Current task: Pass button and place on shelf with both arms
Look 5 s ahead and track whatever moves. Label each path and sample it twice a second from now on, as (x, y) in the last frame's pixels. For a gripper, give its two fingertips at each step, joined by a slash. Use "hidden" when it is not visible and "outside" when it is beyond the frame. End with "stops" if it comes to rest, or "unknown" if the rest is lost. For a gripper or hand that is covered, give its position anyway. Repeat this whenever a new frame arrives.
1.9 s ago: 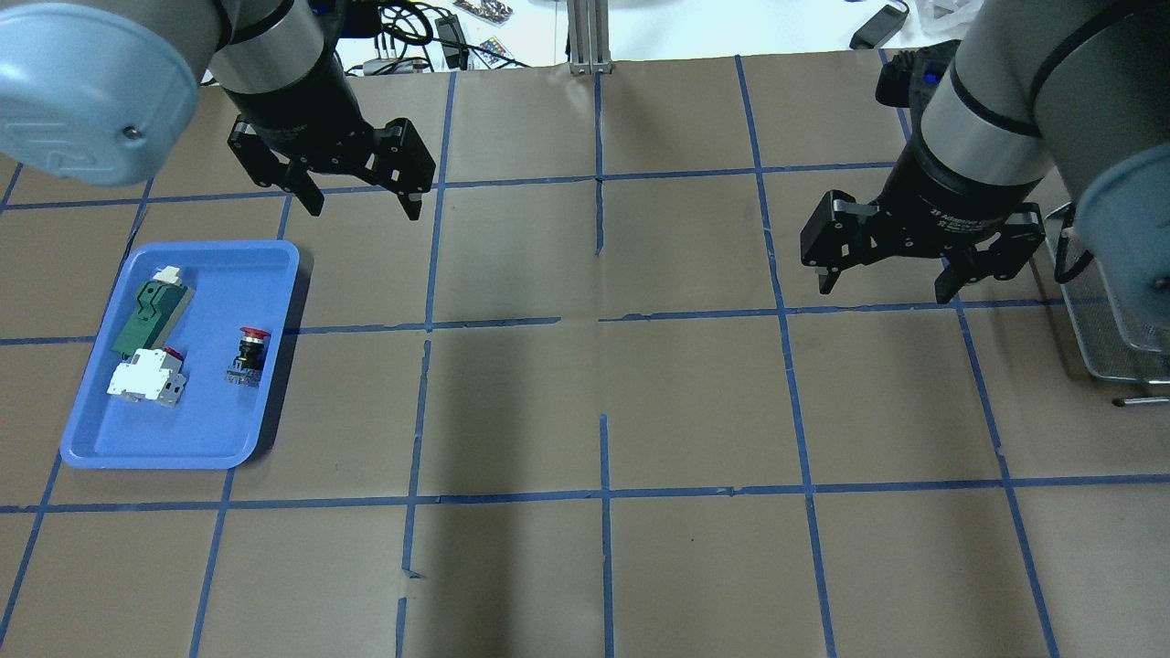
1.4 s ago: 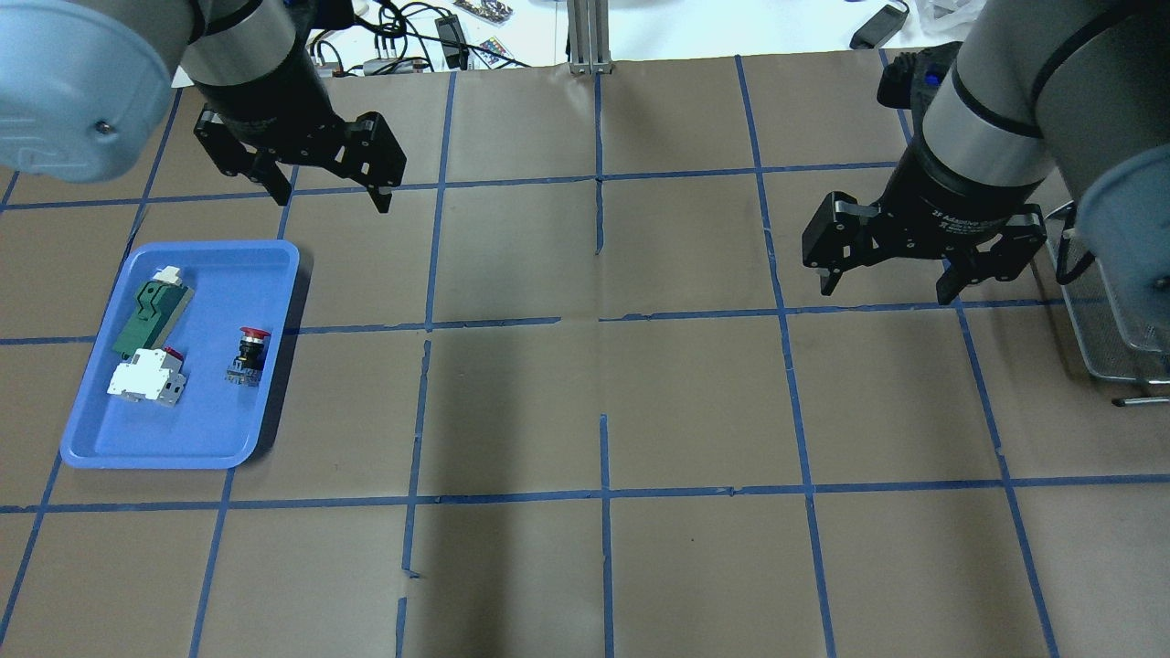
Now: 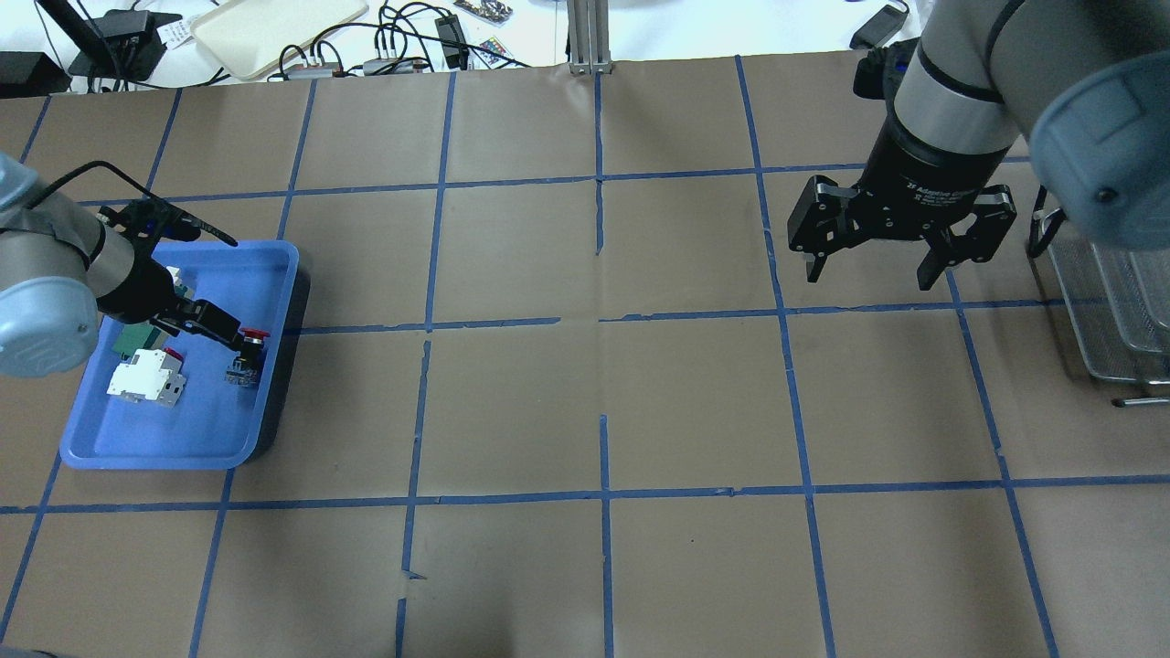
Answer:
red-capped black push button: (249, 355) (249, 355) (249, 355) (247, 354) (241, 348) (256, 311) (342, 246) (464, 205) (579, 191) (643, 186) (690, 183)
robot's left gripper: (184, 326)/(240, 338) (208, 358)/(258, 371) (213, 359)/(258, 370) (223, 366)/(265, 377) (235, 369)/(256, 374) (224, 328)/(240, 337) (317, 253)/(324, 270) (454, 211)/(457, 233) (575, 198)/(577, 224) (643, 196)/(645, 226) (679, 194)/(682, 224)
robot's right gripper: (819, 274)/(921, 282) (819, 277)/(921, 285) (821, 278)/(923, 285) (821, 278)/(923, 285) (823, 280)/(925, 287) (823, 279)/(926, 286) (818, 268)/(919, 281) (799, 205)/(880, 257) (767, 121)/(808, 213) (756, 99)/(777, 194) (743, 113)/(759, 207)

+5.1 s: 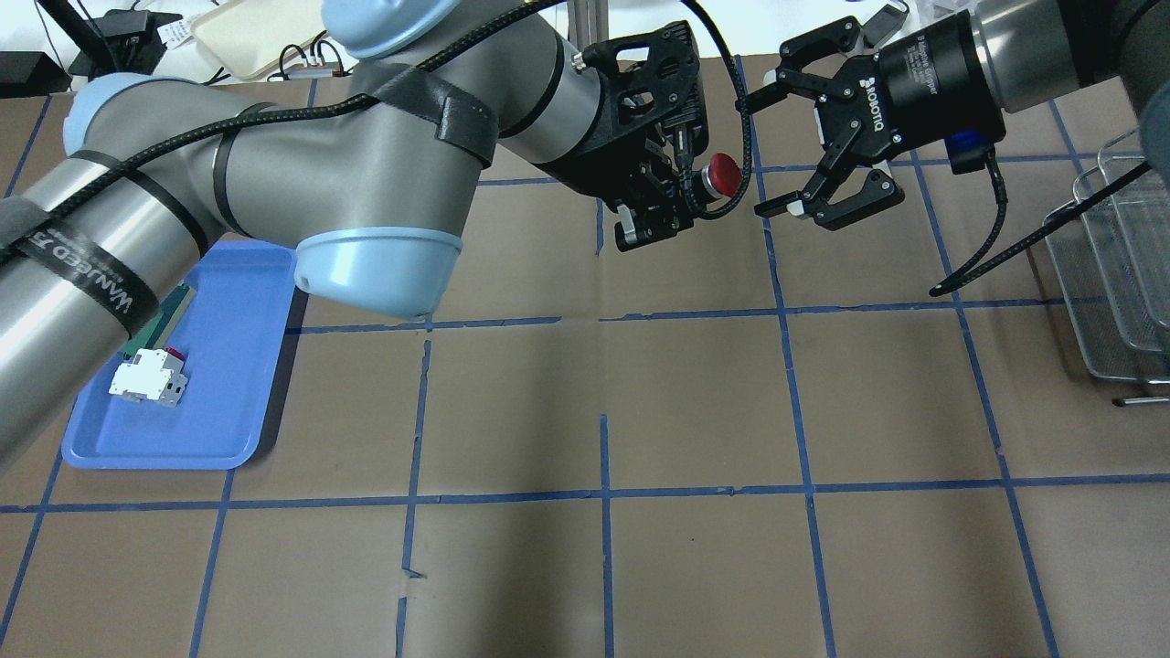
red-capped black push button: (700, 183) (705, 171) (707, 166) (707, 164) (707, 164) (707, 164) (708, 164) (708, 163) (709, 161) (725, 164) (810, 166)
robot's left gripper: (681, 193)/(685, 223) (685, 181)/(690, 211) (688, 175)/(694, 205) (688, 175)/(694, 205) (687, 175)/(693, 206) (686, 176)/(693, 206) (687, 176)/(693, 206) (686, 177)/(692, 207) (684, 172)/(691, 209) (656, 134)/(674, 220) (521, 163)/(546, 233)
robot's right gripper: (742, 115)/(758, 209) (737, 105)/(753, 200) (727, 94)/(740, 190) (720, 114)/(733, 205) (714, 123)/(724, 195) (708, 117)/(717, 191) (707, 126)/(715, 195) (704, 143)/(709, 184) (705, 141)/(709, 182) (716, 144)/(721, 182) (800, 149)/(812, 185)

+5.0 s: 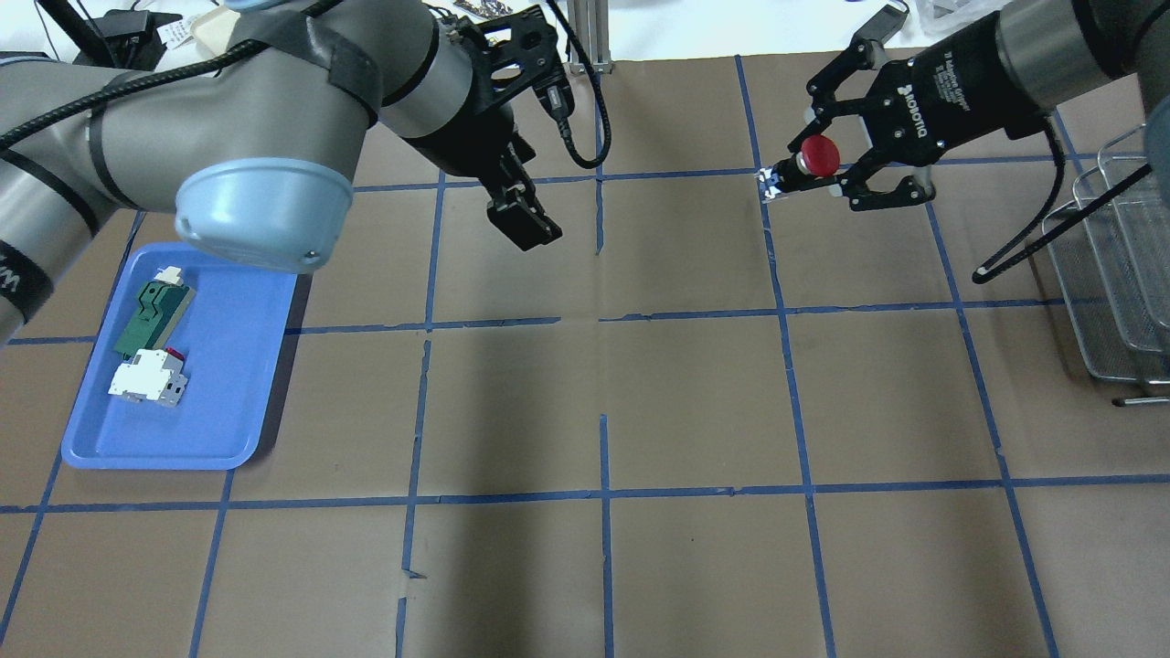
red-capped black push button: (801, 166) (981, 161) hidden hidden hidden hidden hidden hidden hidden hidden hidden
robot's left gripper: (529, 162)/(553, 233) (386, 183)/(420, 242) (324, 202)/(385, 242) (309, 208)/(391, 218) (303, 215)/(391, 208) (286, 217)/(375, 208) (267, 225)/(358, 216) (250, 239)/(342, 230) stops
robot's right gripper: (793, 151)/(805, 187) (963, 150)/(991, 176) (1157, 181)/outside outside outside outside outside outside (1112, 182)/outside (877, 234)/(975, 233) (833, 308)/(934, 309)

